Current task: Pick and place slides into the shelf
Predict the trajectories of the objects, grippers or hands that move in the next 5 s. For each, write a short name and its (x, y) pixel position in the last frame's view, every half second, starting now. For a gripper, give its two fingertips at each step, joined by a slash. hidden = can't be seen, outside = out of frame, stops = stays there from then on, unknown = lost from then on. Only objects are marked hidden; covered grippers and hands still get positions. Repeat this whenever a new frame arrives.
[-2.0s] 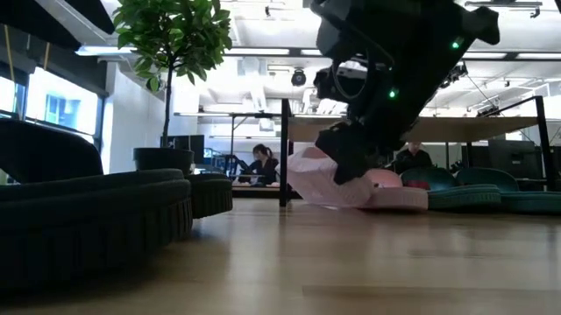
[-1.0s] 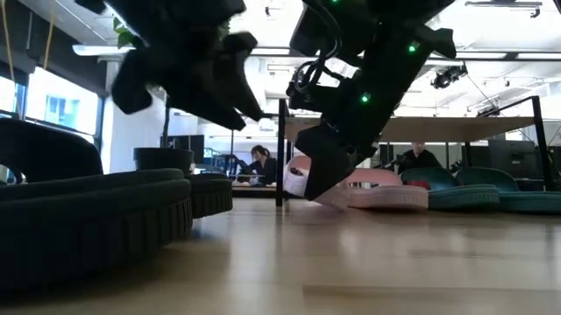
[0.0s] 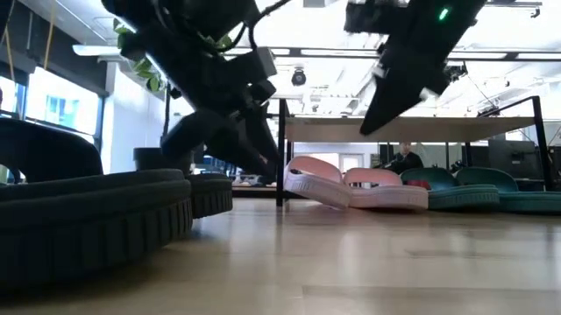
robot's left gripper: (278, 159)/(268, 171) (284, 169)/(277, 179) (301, 180)/(296, 191) (317, 185)/(312, 196) (307, 190)/(301, 201) (304, 189)/(298, 200) (302, 185)/(297, 198) (303, 185)/(298, 197) (307, 162)/(304, 168) (258, 105)/(258, 105) (268, 111)/(265, 113)
robot's right gripper: (362, 136)/(364, 132) (357, 175)/(357, 175) (350, 192)/(350, 192) (344, 189)/(344, 189) (379, 160)/(379, 160) (413, 193)/(413, 193) (403, 197)/(403, 197) (391, 195)/(391, 195) (383, 181)/(383, 181) (388, 180)/(388, 180) (404, 182)/(404, 182)

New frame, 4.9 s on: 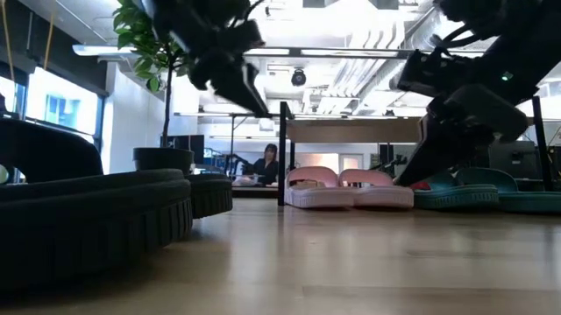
pink slide sandal: (318, 188) (318, 188) (318, 188) (319, 188) (321, 189) (323, 189) stops
robot's left gripper: (269, 107)/(266, 108) (276, 105)/(274, 107) (285, 111)/(284, 111) (287, 108)/(287, 107) (287, 106)/(287, 106) stops
robot's right gripper: (399, 183)/(399, 183) (402, 177)/(402, 177) (402, 177)/(402, 177) (401, 177)/(401, 177) (399, 175)/(399, 175) (369, 190)/(369, 190) (363, 176)/(363, 176) (358, 191)/(358, 191) (343, 186)/(343, 186) (348, 176)/(348, 176) (362, 197)/(362, 197)

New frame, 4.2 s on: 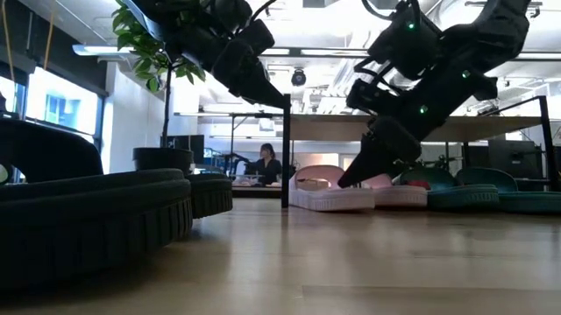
robot's right gripper: (340, 184)/(340, 184) (375, 191)/(375, 191) (351, 203)/(351, 203) (340, 199)/(340, 199) (341, 188)/(341, 188) (438, 171)/(438, 171) (483, 178)/(483, 178) (482, 196)/(482, 196) (468, 200)/(468, 200) (492, 192)/(492, 192) outside

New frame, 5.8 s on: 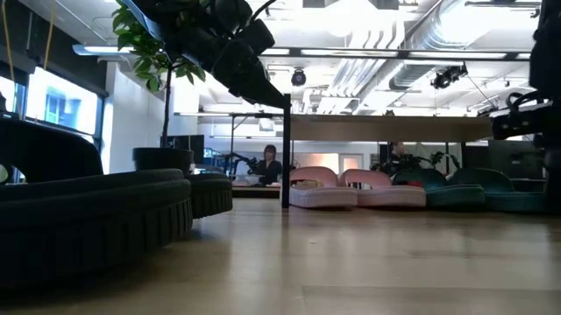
robot's left gripper: (290, 103)/(289, 103) (290, 103)/(290, 103) (290, 103)/(290, 103) (290, 103)/(290, 103) (290, 103)/(290, 103) (290, 105)/(288, 102) (285, 112)/(282, 107) (264, 103)/(260, 98) (153, 110)/(124, 96) (56, 105)/(9, 108) outside
robot's right gripper: (553, 206)/(553, 206) (537, 206)/(537, 206) (533, 204)/(533, 204) (531, 188)/(531, 188) (529, 163)/(529, 163) (507, 155)/(507, 155) (506, 155)/(506, 155) (501, 153)/(501, 153) (496, 150)/(496, 150) (487, 147)/(487, 147) (480, 144)/(480, 144)

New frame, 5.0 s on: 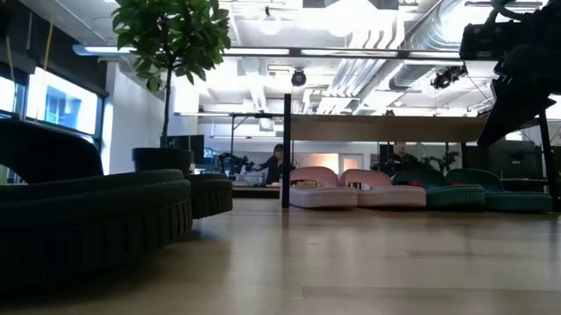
black slide sandal: (105, 178) (105, 178) (105, 178) (111, 178) (128, 143) (165, 84) (215, 22) (216, 26) (218, 31) (219, 35) (219, 39)
robot's left gripper: outside outside (14, 124)/outside (47, 140)/(25, 158) (66, 108)/(65, 110) (126, 47)/(126, 47) outside outside outside stops
robot's right gripper: (480, 144)/(480, 144) (477, 142)/(477, 142) (470, 139)/(470, 139) (462, 134)/(462, 134) (441, 120)/(441, 120) outside outside (422, 36)/outside (388, 64)/(366, 27) (379, 76)/(359, 51) (376, 72)/(372, 68)

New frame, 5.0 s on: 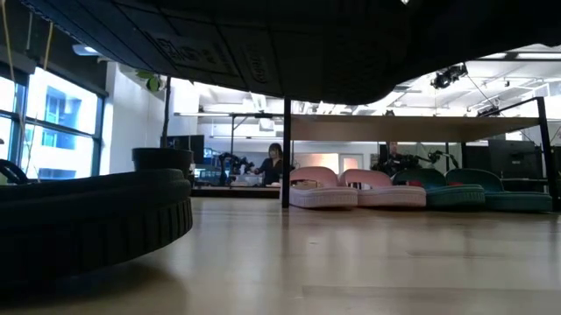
black slide sandal: (219, 39) (222, 50) (280, 99) (316, 70) (330, 48) (333, 72) (380, 82) (412, 98) (416, 103) stops
robot's left gripper: outside outside (159, 10)/(117, 34) (116, 60)/(72, 71) (81, 74)/(37, 80) (92, 73)/(54, 81) (101, 71)/(65, 80) (113, 66)/(82, 75) (116, 63)/(85, 73) stops
robot's right gripper: (376, 72)/(372, 68) (379, 73)/(378, 73) (416, 118)/(416, 118) (416, 58)/(416, 58) (393, 20)/(393, 20) (365, 59)/(365, 59) (386, 58)/(386, 58) (436, 86)/(436, 86) (436, 102)/(436, 102) (444, 102)/(444, 102) (446, 105)/(446, 101)

